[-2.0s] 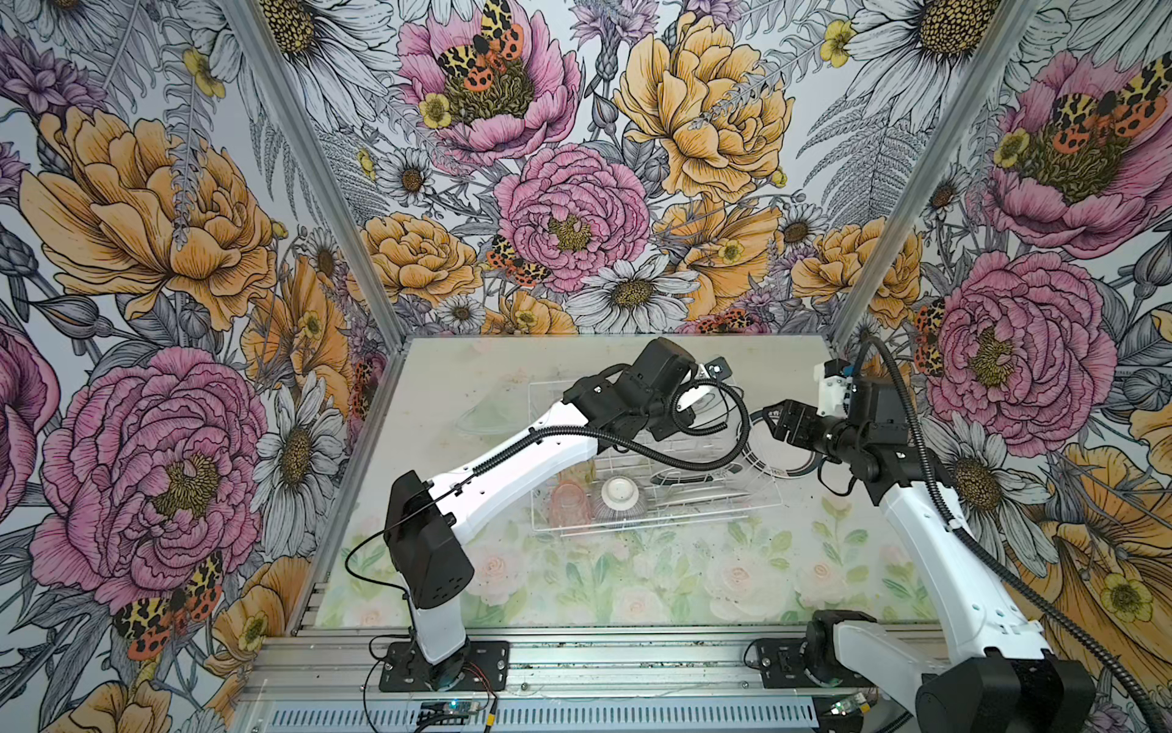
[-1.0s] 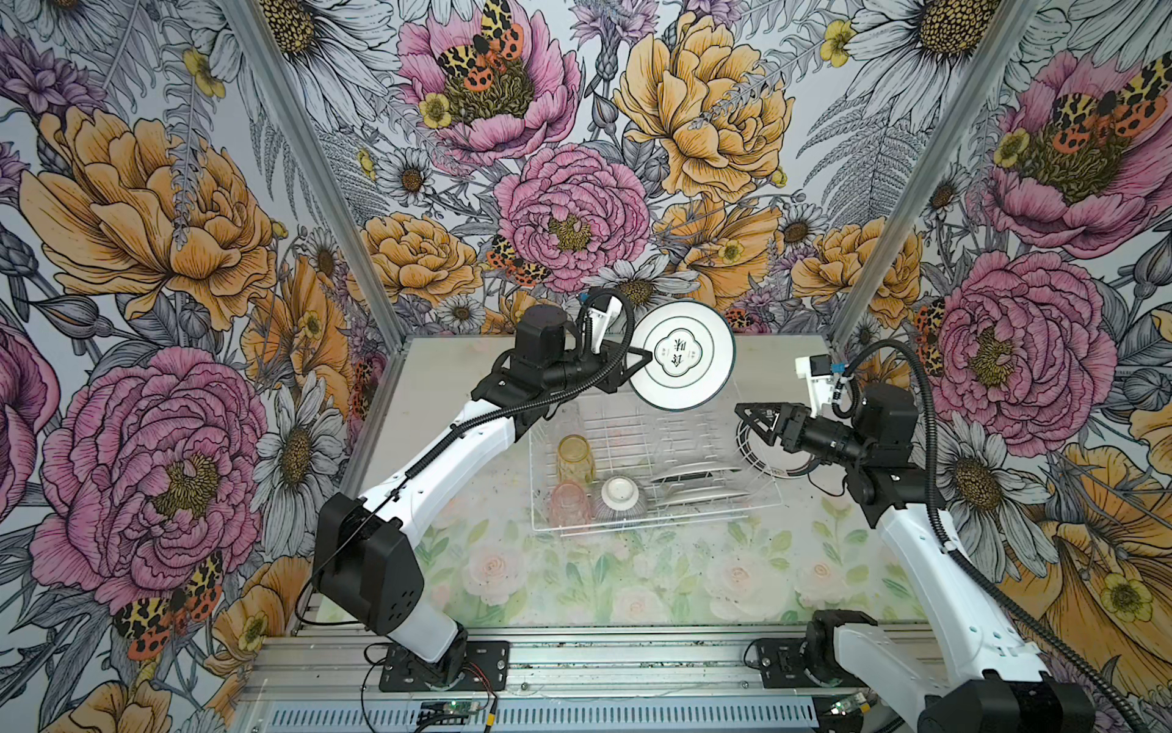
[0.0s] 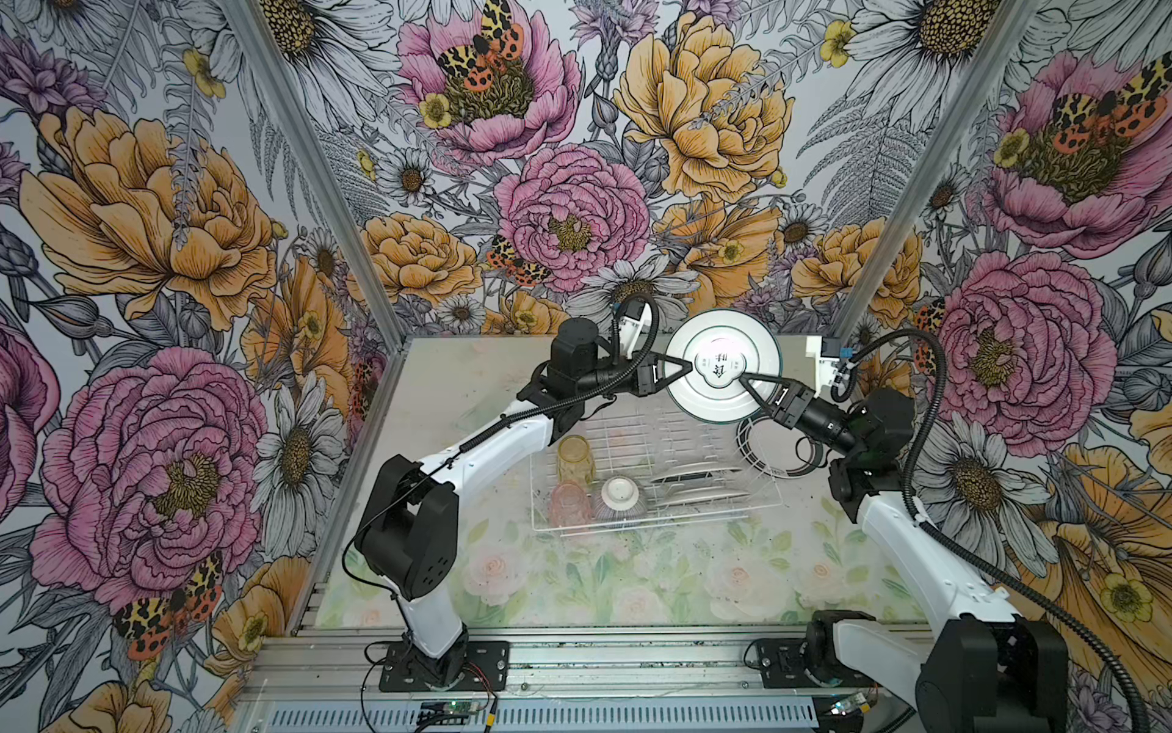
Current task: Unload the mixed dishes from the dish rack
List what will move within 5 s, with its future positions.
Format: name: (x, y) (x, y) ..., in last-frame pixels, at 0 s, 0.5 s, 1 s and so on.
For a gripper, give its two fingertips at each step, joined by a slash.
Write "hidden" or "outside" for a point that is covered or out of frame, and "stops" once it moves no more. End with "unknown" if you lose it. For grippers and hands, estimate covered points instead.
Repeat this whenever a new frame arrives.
white plate with black characters: (721, 365) (725, 366) (758, 383) (809, 410) (817, 431) (804, 440) (801, 440) (798, 442) (797, 443) (795, 447) (786, 447)
robot's left gripper: (690, 367)/(692, 367) (694, 367)/(699, 368) (670, 376)/(682, 381) (599, 389)/(615, 393) stops
robot's right gripper: (741, 375)/(742, 376) (741, 375)/(742, 375) (803, 362)/(804, 364) (859, 408)/(861, 410) (831, 441)/(833, 444) (817, 453)/(818, 455) (815, 450)/(817, 453) (810, 454)/(815, 461) (807, 451)/(818, 465) (808, 455)/(822, 469) (811, 458)/(826, 472)

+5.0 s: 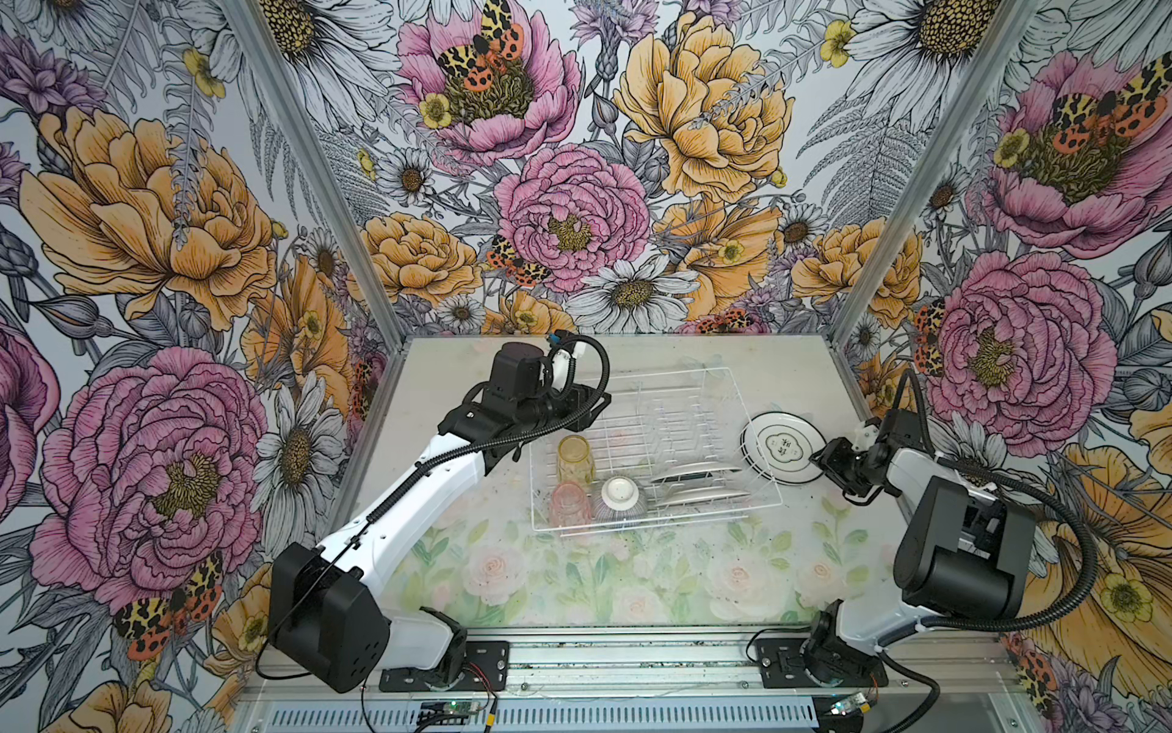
robot's left gripper: (593, 395)/(609, 399) (586, 398)/(602, 402) (527, 414)/(543, 413) (522, 447)/(537, 445) (526, 449)/(539, 448) (529, 448)/(539, 447) (527, 432)/(533, 431) (527, 423)/(533, 422) (521, 415)/(535, 414) (575, 405)/(593, 414) (657, 433)/(669, 452)
robot's right gripper: (811, 458)/(826, 472) (817, 453)/(834, 467) (779, 427)/(795, 435) (757, 434)/(774, 441) (755, 439)/(764, 443) (755, 443)/(758, 444) (749, 444)/(751, 445) (746, 446)/(749, 447) (738, 445)/(750, 449) (748, 421)/(769, 428) (752, 409)/(774, 415)

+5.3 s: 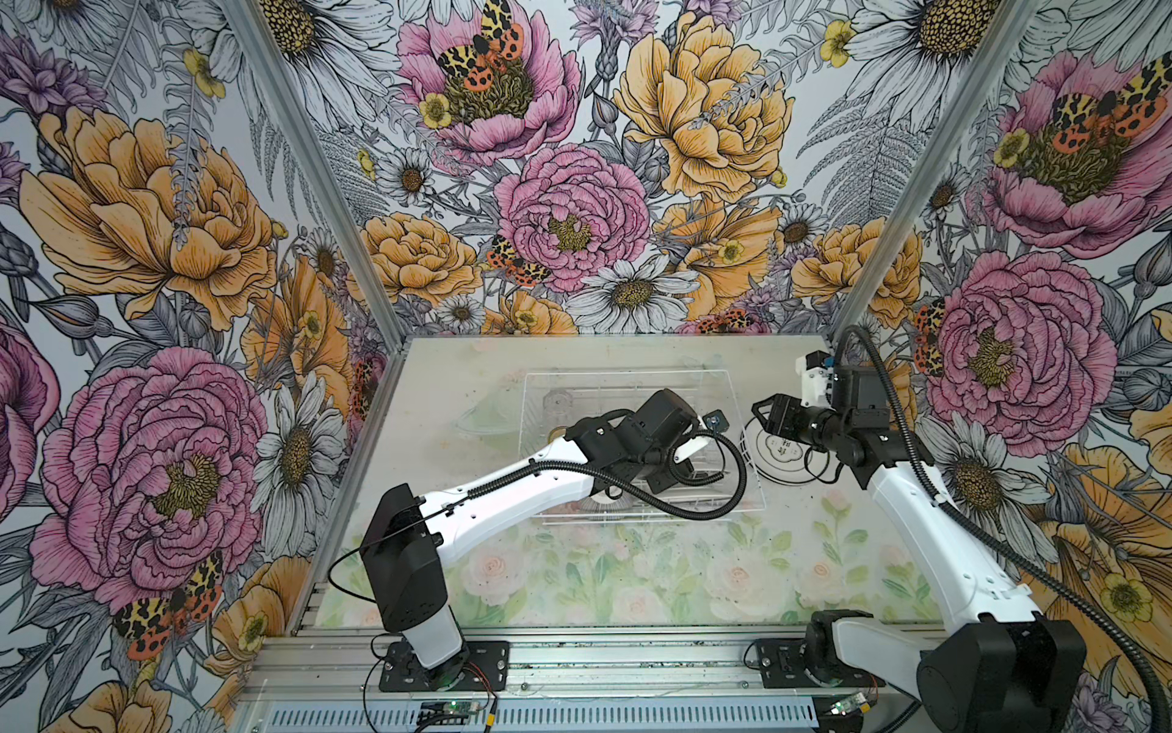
robot's left gripper: (674, 444)/(685, 466) (681, 462)/(689, 484) (685, 464)/(691, 481) (681, 452)/(685, 463) (678, 441)/(681, 452) (679, 441)/(680, 445) (676, 442)/(677, 446) (673, 417)/(674, 421) (665, 408)/(668, 412) (664, 418)/(675, 442) (677, 438)/(684, 460)

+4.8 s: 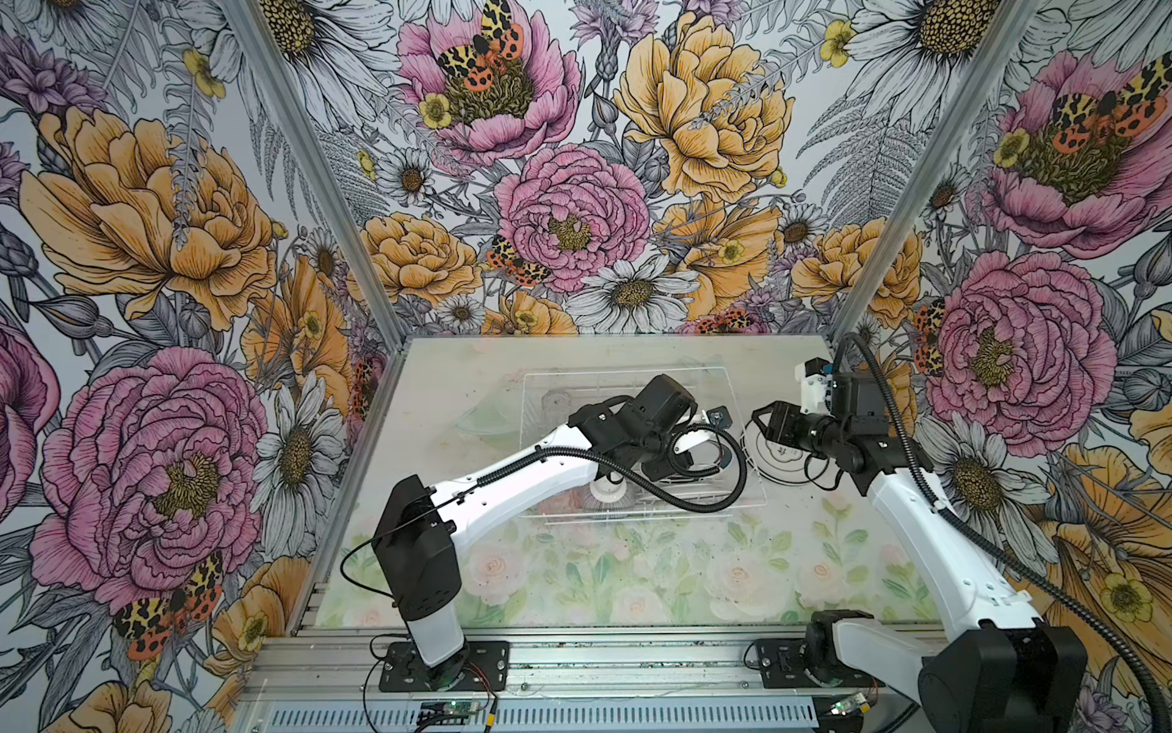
plate with green and red rim: (683, 467) (683, 460) (685, 453) (685, 450) (685, 448) (683, 441) (678, 427) (674, 401) (666, 373) (683, 365) (704, 378)
robot's left gripper: (677, 434)/(686, 458) (674, 438)/(681, 456) (678, 439)/(679, 442) (678, 437)/(679, 439) (674, 431)/(675, 433) (670, 420)/(670, 422) (665, 406)/(666, 408) (652, 385)/(653, 387) (632, 364)/(634, 366) (642, 361)/(644, 362) (663, 373)/(665, 373)
robot's right gripper: (754, 415)/(775, 421) (755, 415)/(776, 421) (755, 415)/(776, 421) (756, 415)/(777, 421) (756, 415)/(777, 421) (756, 415)/(777, 421) (756, 414)/(777, 420) (752, 412)/(772, 417) (738, 411)/(752, 413) (732, 402)/(738, 401) (738, 386)/(740, 385)

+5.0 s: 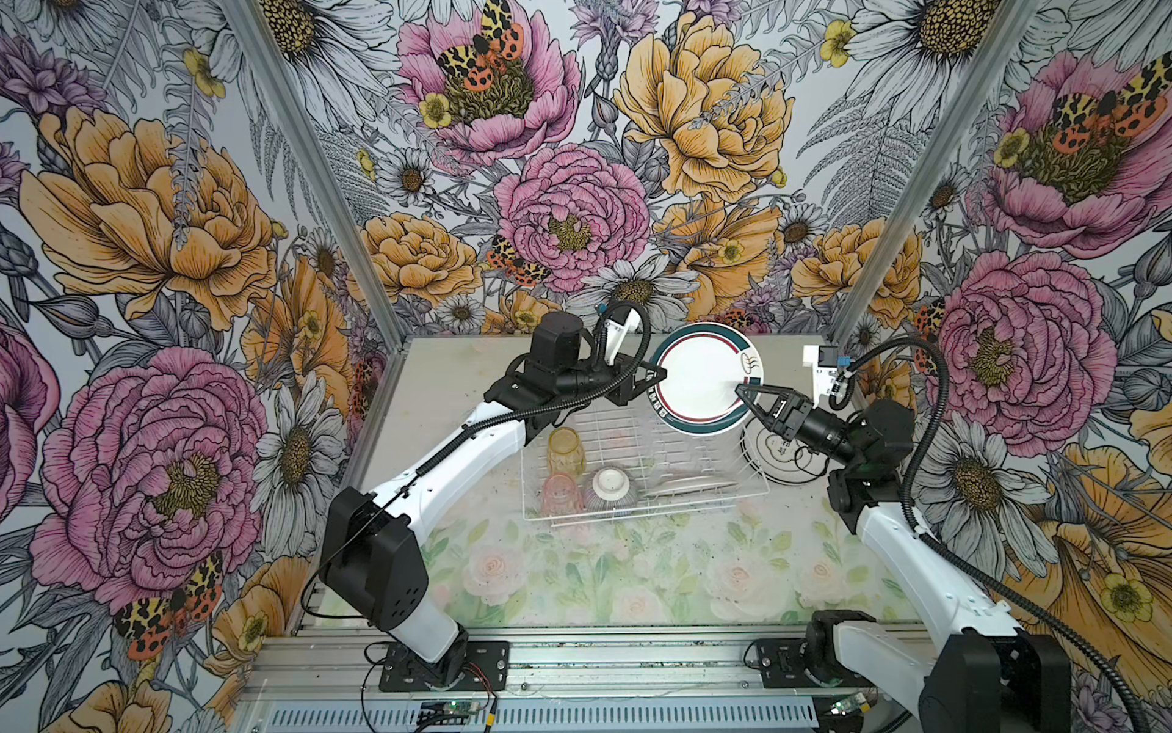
plate with green and red rim: (705, 379) (718, 383) (745, 378) (809, 395) (811, 432) (798, 446) (794, 447) stops
robot's left gripper: (665, 374)/(666, 375) (678, 376)/(679, 377) (679, 380)/(688, 385) (636, 414)/(650, 422) (624, 421)/(639, 430) (632, 431)/(647, 440) (633, 431)/(647, 440) (632, 430)/(647, 439) (631, 431)/(645, 440) stops
robot's right gripper: (737, 386)/(740, 385) (740, 384)/(740, 383) (759, 382)/(760, 382) (837, 402)/(838, 404) (829, 443)/(831, 446) (815, 452)/(817, 454) (810, 449)/(814, 456) (806, 456)/(817, 473) (814, 462)/(829, 479) (807, 458)/(832, 481) (799, 455)/(831, 480)

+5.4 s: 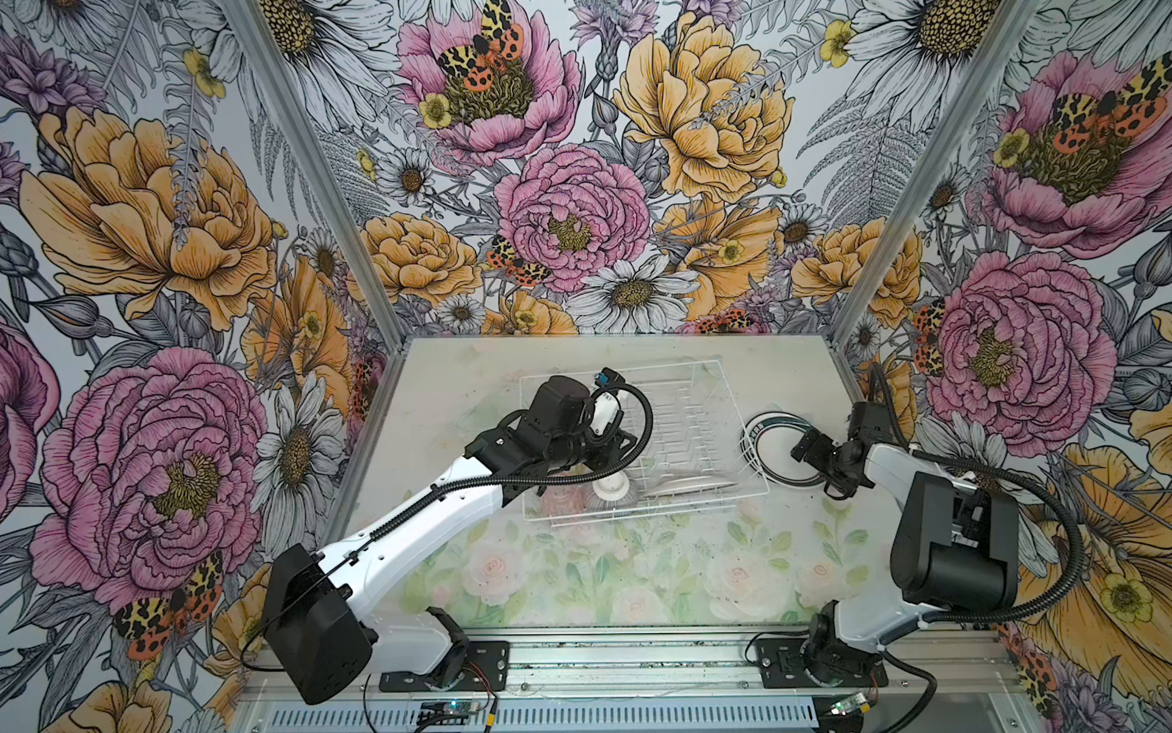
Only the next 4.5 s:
robot's left gripper: (620, 433)/(635, 442) (618, 434)/(633, 443) (618, 435)/(634, 445) (625, 447)/(641, 458) (652, 467)/(667, 485) (679, 469)/(692, 493) (691, 475)/(696, 488) (689, 464)/(691, 470) (689, 461)/(689, 464) (686, 456)/(687, 459)
robot's right gripper: (793, 451)/(827, 476) (786, 449)/(821, 473) (784, 448)/(820, 472) (783, 446)/(819, 470) (800, 435)/(837, 462) (820, 417)/(858, 445) stops

